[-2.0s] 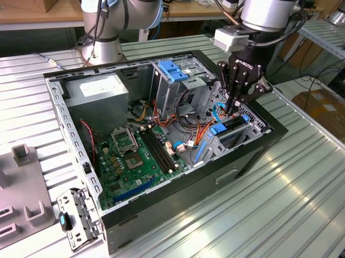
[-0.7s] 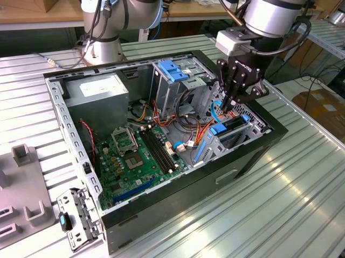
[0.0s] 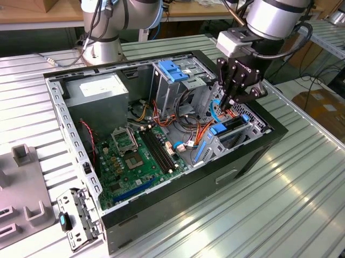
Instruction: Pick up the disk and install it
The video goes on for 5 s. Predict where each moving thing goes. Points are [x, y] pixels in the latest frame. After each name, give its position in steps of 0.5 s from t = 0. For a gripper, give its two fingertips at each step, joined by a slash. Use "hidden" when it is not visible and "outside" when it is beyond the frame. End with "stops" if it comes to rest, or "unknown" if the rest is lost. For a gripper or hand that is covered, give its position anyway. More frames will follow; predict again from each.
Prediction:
gripper: [224, 105]/[226, 107] [224, 105]/[226, 107] [226, 107]/[227, 109] [228, 110]/[230, 113] [230, 113]/[231, 115] [230, 113]/[232, 116] stops

